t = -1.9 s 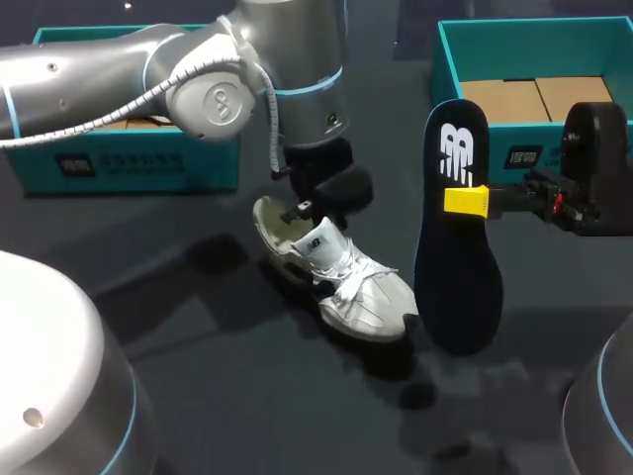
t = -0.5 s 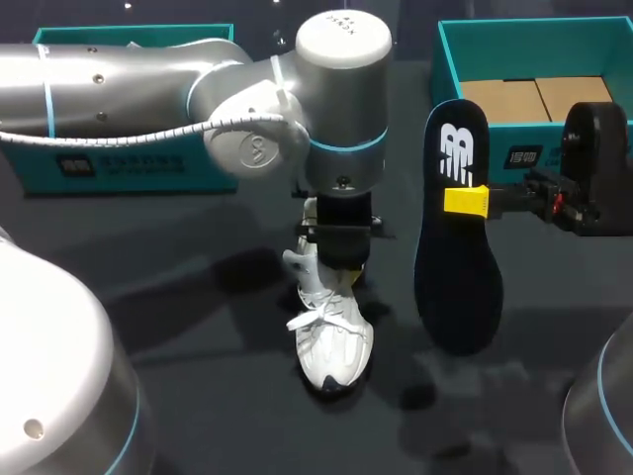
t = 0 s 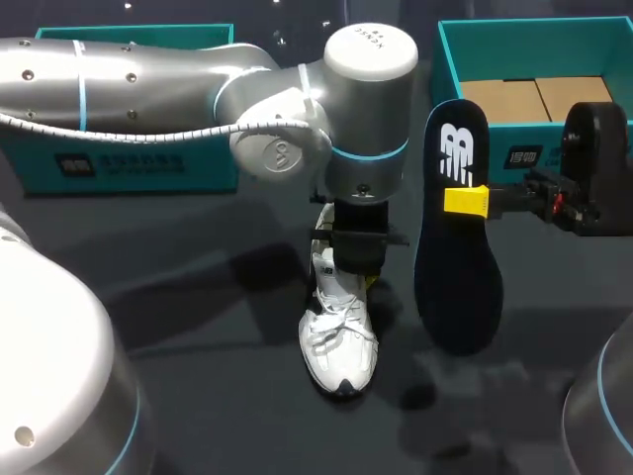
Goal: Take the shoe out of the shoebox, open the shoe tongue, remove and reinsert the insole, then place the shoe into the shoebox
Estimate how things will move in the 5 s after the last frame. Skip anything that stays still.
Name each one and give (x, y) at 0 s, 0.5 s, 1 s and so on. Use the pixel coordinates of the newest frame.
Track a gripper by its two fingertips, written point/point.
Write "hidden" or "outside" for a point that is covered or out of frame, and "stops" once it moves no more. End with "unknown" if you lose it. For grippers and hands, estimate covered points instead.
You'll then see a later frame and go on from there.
black and blue insole: (458, 236) (458, 236) (458, 236) (458, 236) (458, 236) (459, 234) (463, 221) (461, 185) (457, 162) (452, 141) (436, 137)
robot's left gripper: (363, 284)/(349, 283) (402, 243)/(350, 251) (385, 215)/(332, 233) (393, 173)/(345, 198) (382, 169)/(344, 201) (375, 139)/(350, 177) (364, 118)/(347, 159) (351, 112)/(341, 154) (352, 111)/(341, 154) (355, 108)/(347, 153) (359, 99)/(354, 147)
robot's right gripper: (442, 202)/(441, 201) (442, 202)/(441, 201) (442, 202)/(441, 201) (442, 202)/(441, 201) (442, 202)/(441, 201) (442, 202)/(441, 201) (454, 173)/(454, 173) (448, 147)/(447, 147) (450, 102)/(449, 103) (438, 99)/(438, 101) (421, 91)/(420, 93)

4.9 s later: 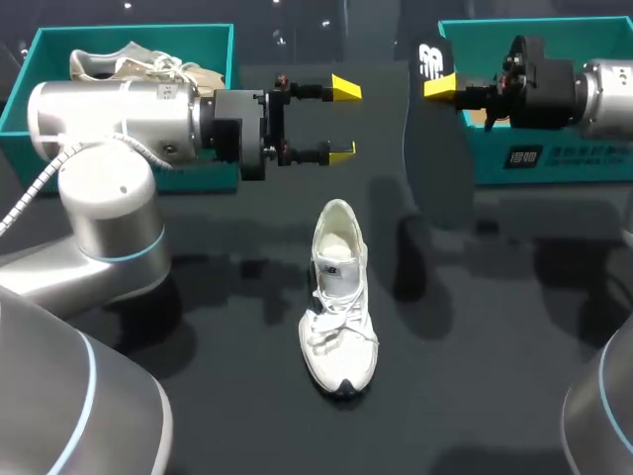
black and blue insole: (438, 137) (426, 139) (410, 144) (405, 146) (400, 139) (389, 140) (358, 148) (341, 136) (331, 113) (328, 112) (328, 126)
robot's left gripper: (359, 99)/(354, 147) (368, 102)/(362, 151) (381, 105)/(376, 144) (393, 117)/(389, 141) (399, 130)/(398, 133) (387, 132)/(386, 135) (353, 141)/(353, 144) (340, 140)/(340, 144) (336, 120)/(336, 123) (329, 118)/(329, 120) (328, 115)/(327, 115)
robot's right gripper: (422, 92)/(422, 94) (405, 96)/(404, 99) (389, 104)/(389, 107) (385, 105)/(385, 108) (385, 105)/(385, 108) (397, 98)/(394, 123) (434, 102)/(423, 146) stops

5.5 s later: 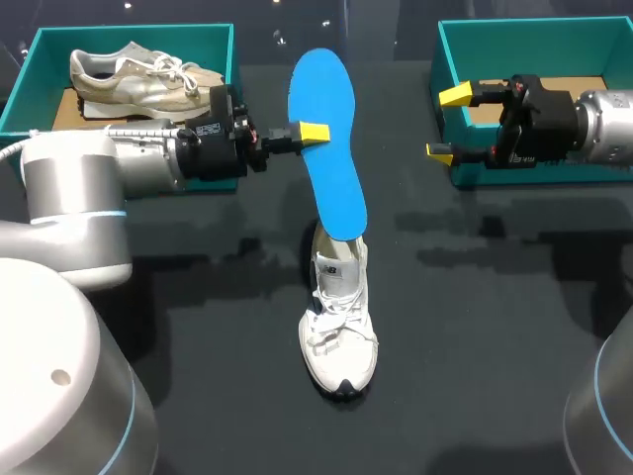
black and blue insole: (328, 140) (333, 164) (337, 174) stops
robot's left gripper: (329, 136)/(328, 134) (332, 156)/(332, 153) (337, 166)/(337, 164) stops
robot's right gripper: (438, 103)/(426, 148) (438, 103)/(426, 148) (436, 93)/(437, 136) (422, 65)/(443, 106) (374, 55)/(419, 83) (314, 82)/(376, 93) (288, 96)/(356, 98) (297, 95)/(360, 107) (329, 94)/(384, 117) (361, 100)/(404, 133) (377, 111)/(402, 152)

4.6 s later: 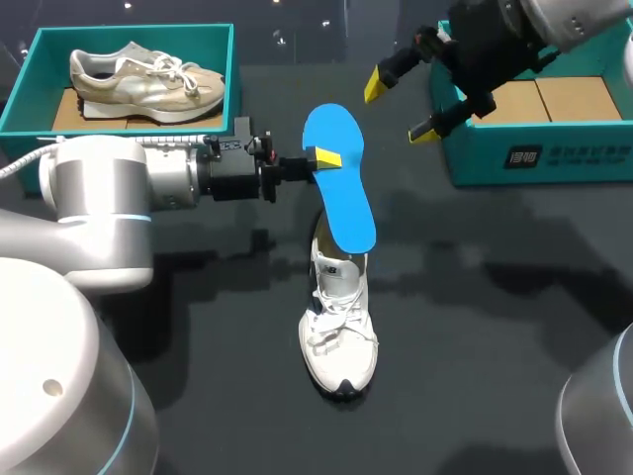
black and blue insole: (340, 175) (340, 175) (337, 173) (324, 134) (320, 107) (313, 90) (306, 105) (300, 119) (311, 130) (323, 135) (334, 133)
robot's left gripper: (340, 164)/(340, 162) (340, 164)/(340, 162) (338, 162)/(338, 160) (327, 132)/(327, 131) (324, 117)/(325, 118) (315, 108)/(316, 111) (304, 118)/(305, 121) (303, 122)/(303, 126) (308, 124)/(308, 127) (324, 127)/(324, 130) (340, 121)/(340, 124)
robot's right gripper: (366, 102)/(405, 138) (380, 113)/(401, 156) (393, 122)/(398, 167) (396, 125)/(396, 170) (398, 126)/(396, 171) (398, 126)/(396, 171) (397, 125)/(396, 171) (398, 125)/(396, 170) (397, 125)/(395, 170) (383, 122)/(383, 166) (361, 130)/(362, 165)

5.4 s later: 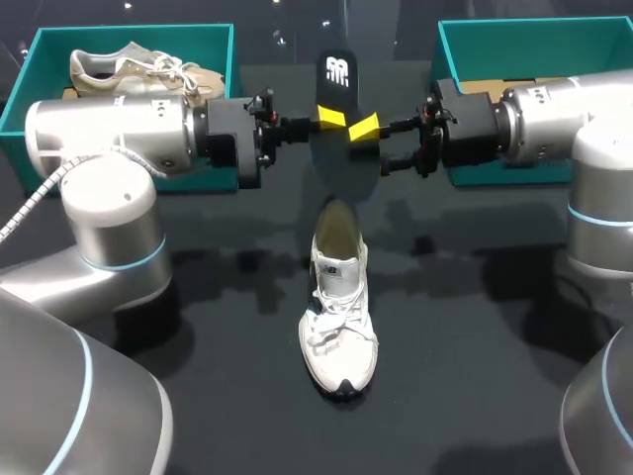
black and blue insole: (343, 132) (348, 131) (348, 132) (359, 133) (364, 135) (364, 138) (365, 139) (368, 144) (360, 156) (353, 159) (340, 159)
robot's left gripper: (344, 125)/(344, 127) (348, 124)/(348, 127) (348, 125)/(347, 127) (315, 124)/(307, 158) (315, 123)/(298, 174) (296, 135)/(279, 194) (291, 153)/(272, 209) (296, 175)/(282, 226) (288, 199)/(281, 245) (293, 208)/(286, 253) (300, 218)/(292, 260)
robot's right gripper: (348, 138)/(349, 163) (336, 143)/(338, 159) (334, 150)/(334, 152) (347, 150)/(347, 152) (350, 154)/(350, 156) (353, 164)/(353, 166) (354, 165)/(355, 166) (356, 174)/(356, 174) (348, 188)/(348, 188) (342, 188)/(342, 188) (328, 190)/(328, 191)

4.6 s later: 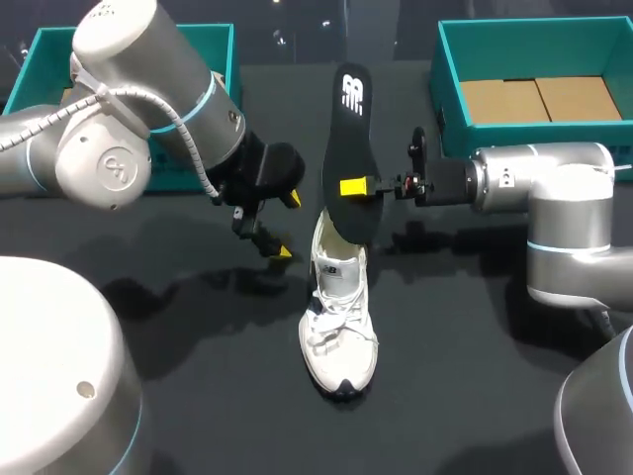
black and blue insole: (351, 159) (340, 160) (339, 160) (340, 159) (341, 155) (339, 160) (339, 167) (337, 186) (336, 193) (334, 200) (333, 205)
robot's left gripper: (293, 211)/(286, 256) (300, 217)/(292, 259) (307, 221)/(298, 263) (312, 221)/(302, 264) stops
robot's right gripper: (340, 190)/(339, 191) (327, 191)/(327, 191) (325, 192)/(324, 192) (327, 191)/(326, 191) (326, 188)/(326, 187) (324, 194)/(323, 193) (324, 204)/(324, 203) (325, 225)/(324, 225) (326, 247)/(326, 247) (326, 251)/(325, 249) (324, 245)/(322, 240)

